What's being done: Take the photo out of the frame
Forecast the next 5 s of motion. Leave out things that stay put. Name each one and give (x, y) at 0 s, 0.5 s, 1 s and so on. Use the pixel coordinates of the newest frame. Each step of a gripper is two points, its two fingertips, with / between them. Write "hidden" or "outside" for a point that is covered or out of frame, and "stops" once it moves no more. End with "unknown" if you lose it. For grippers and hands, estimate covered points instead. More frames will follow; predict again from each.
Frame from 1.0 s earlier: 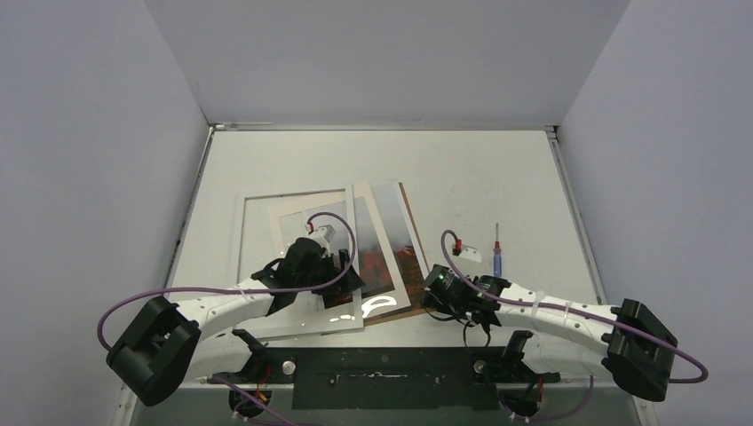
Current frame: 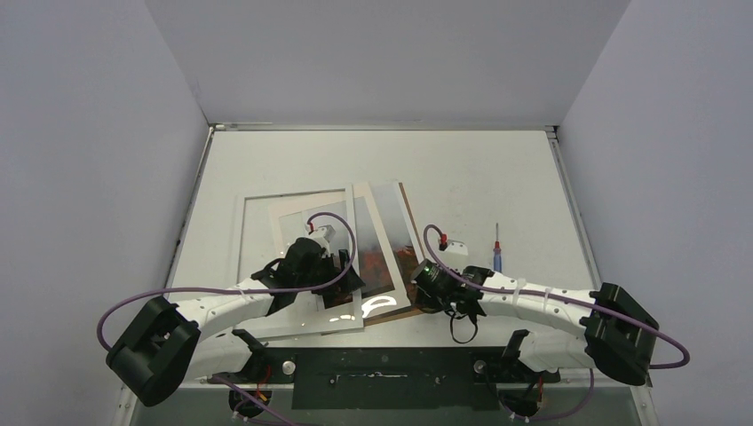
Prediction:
robot's right gripper: (422, 297)/(438, 300) (421, 300)/(437, 302) (411, 297)/(426, 298) (412, 297)/(429, 298) (421, 301)/(439, 303) (420, 300)/(435, 302) (419, 299)/(434, 300) (400, 279)/(416, 283) (392, 266)/(408, 272) (395, 264)/(399, 266) (397, 264)/(399, 264)

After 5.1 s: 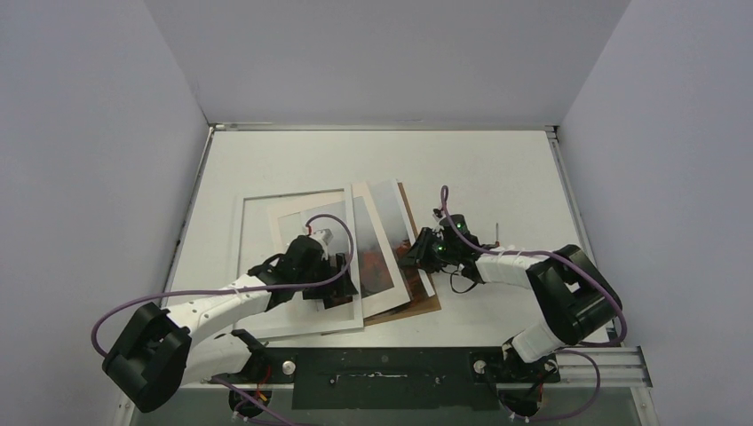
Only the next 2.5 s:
autumn forest photo: (365, 251) (377, 244) (422, 218) (416, 207) (379, 235) (385, 267)
robot's left gripper: (333, 292)/(355, 290) (328, 289)/(352, 286) (316, 273)/(343, 269) (287, 257)/(318, 248) (260, 250)/(292, 237) (290, 257)/(321, 250)
robot's right gripper: (399, 262)/(401, 263) (408, 259)/(408, 259) (457, 216)/(457, 216) (401, 196)/(401, 196) (413, 245)/(413, 245) (422, 264)/(436, 275)

